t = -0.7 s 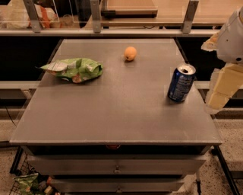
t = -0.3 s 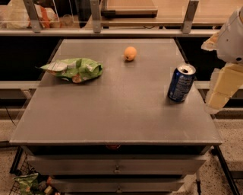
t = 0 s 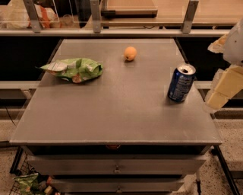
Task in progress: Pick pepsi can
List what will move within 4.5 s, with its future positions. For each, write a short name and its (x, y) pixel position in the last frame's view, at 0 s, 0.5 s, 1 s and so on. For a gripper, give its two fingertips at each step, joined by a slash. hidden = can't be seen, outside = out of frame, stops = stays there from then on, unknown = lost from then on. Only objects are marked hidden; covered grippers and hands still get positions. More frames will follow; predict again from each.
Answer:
robot gripper: (208, 109)/(210, 48) (203, 106)/(217, 58) (197, 102)/(217, 65) (189, 99)/(212, 68) (179, 98)/(206, 68) (171, 98)/(201, 66) (165, 98)/(195, 67) (167, 91)/(185, 73) (170, 87)/(183, 74) (171, 85)/(185, 72)

